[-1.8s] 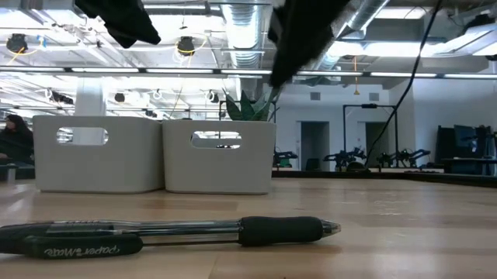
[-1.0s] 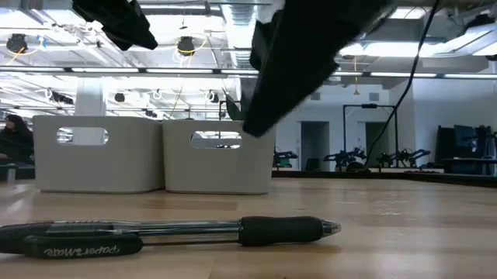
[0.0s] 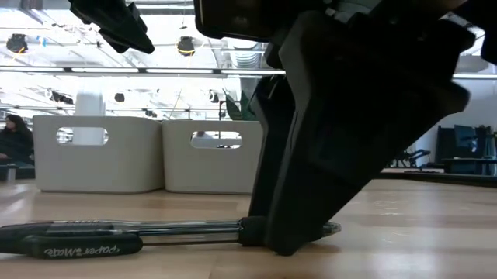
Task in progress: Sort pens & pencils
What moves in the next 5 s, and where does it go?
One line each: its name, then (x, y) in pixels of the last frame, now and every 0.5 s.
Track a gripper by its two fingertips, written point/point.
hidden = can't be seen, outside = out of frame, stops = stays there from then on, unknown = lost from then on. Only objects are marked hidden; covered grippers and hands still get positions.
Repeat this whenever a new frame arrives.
black ballpoint pen: (155, 233) (161, 226) (161, 225) (148, 207) (166, 99) hidden hidden hidden hidden hidden hidden
white plastic bin: (219, 157) (219, 157) (219, 157) (219, 157) (219, 157) (223, 157) (227, 157) (232, 157) (235, 157) stops
robot's left gripper: (151, 50)/(148, 46) (151, 50)/(148, 46) (153, 51)/(151, 47) (153, 50)/(151, 47) (154, 54)/(152, 51) (144, 19)/(142, 15) (143, 16)/(140, 12) (144, 23)/(142, 19) (144, 23)/(142, 19) (149, 16)/(147, 12) outside
robot's right gripper: outside/(266, 243) (276, 267)/(268, 253) (272, 265)/(267, 255) (244, 245)/(242, 240) (207, 100)/(210, 106) (230, 70)/(236, 76) (243, 112)/(249, 115) (238, 154)/(245, 156) (232, 152)/(252, 157) (238, 46)/(254, 57) outside

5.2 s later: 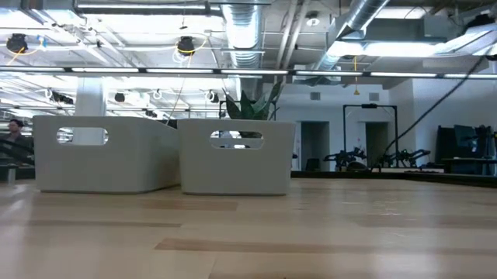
robot's left gripper: outside (121, 11)/(123, 11) (106, 61)/(109, 61) (116, 70)/(118, 69) (122, 87)/(124, 85) stops
robot's right gripper: outside (359, 5)/(367, 10) (376, 31)/(384, 39) (393, 40)/(399, 50) (385, 66)/(393, 75) (380, 80)/(387, 89) (380, 85)/(388, 94) stops

